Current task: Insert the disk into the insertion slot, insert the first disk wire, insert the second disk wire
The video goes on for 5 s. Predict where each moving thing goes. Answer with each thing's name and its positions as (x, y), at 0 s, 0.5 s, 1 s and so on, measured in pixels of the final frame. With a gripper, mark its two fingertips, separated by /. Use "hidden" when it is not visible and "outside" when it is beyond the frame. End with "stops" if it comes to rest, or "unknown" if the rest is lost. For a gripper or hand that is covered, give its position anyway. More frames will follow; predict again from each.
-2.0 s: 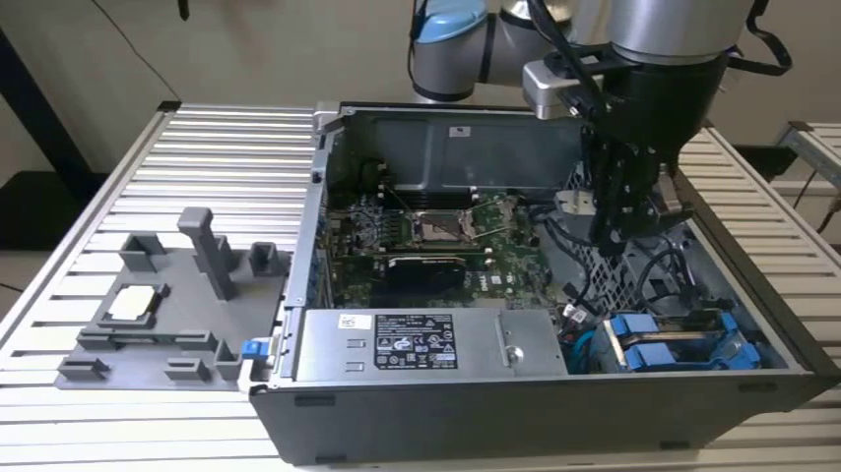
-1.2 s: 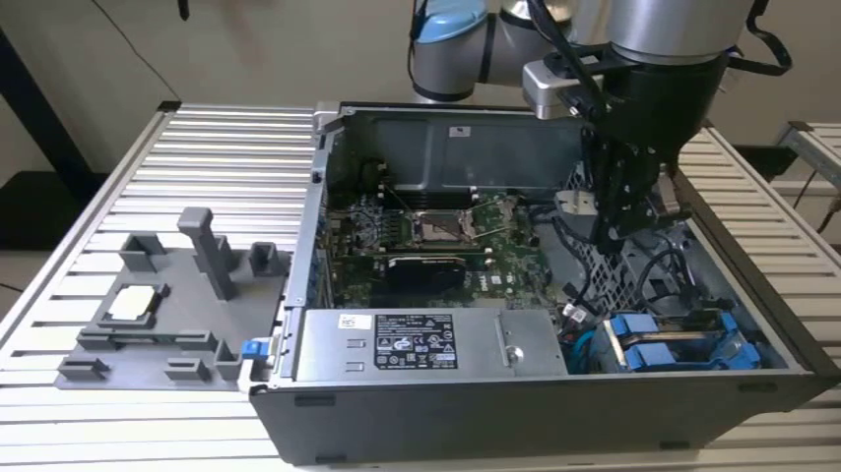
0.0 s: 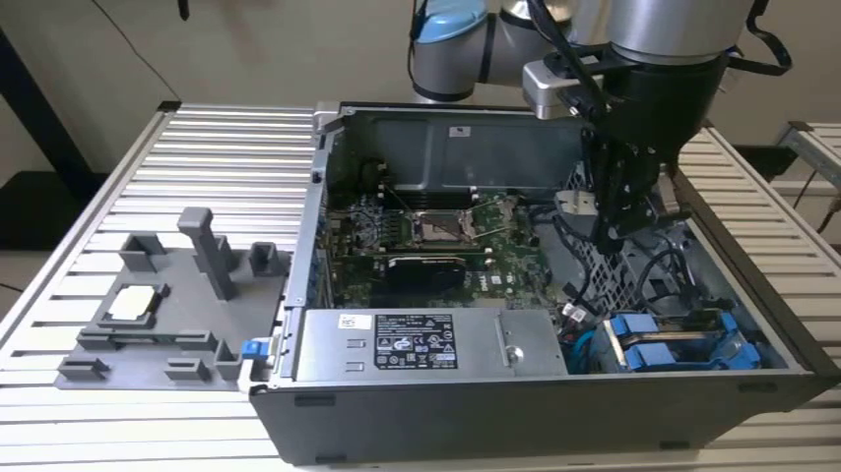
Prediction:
black disk cable: (576, 236) (582, 238) (589, 241) (595, 245) (601, 249) (607, 253) (610, 253) (607, 253) (606, 252) (608, 251) (618, 250)
gripper: (604, 244)/(607, 248) (606, 244)/(609, 249) (619, 254)/(622, 258) (632, 266)/(636, 271) (646, 280)/(650, 285) (658, 293)/(662, 299) (660, 294)/(664, 300) (654, 286)/(658, 292) (651, 287)/(655, 293) (656, 287)/(660, 293) (670, 290)/(674, 296)

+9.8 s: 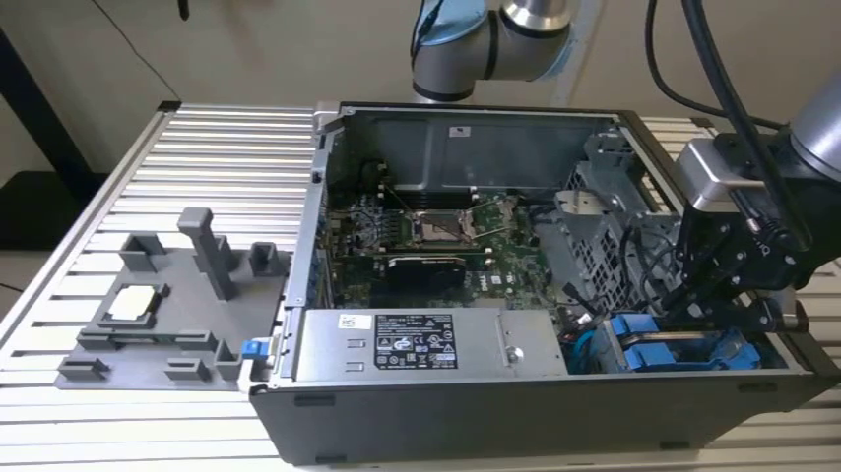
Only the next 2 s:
gripper: (676, 309)/(679, 315) (674, 306)/(680, 318) (674, 304)/(681, 318) (678, 299)/(685, 313) (685, 290)/(693, 304)

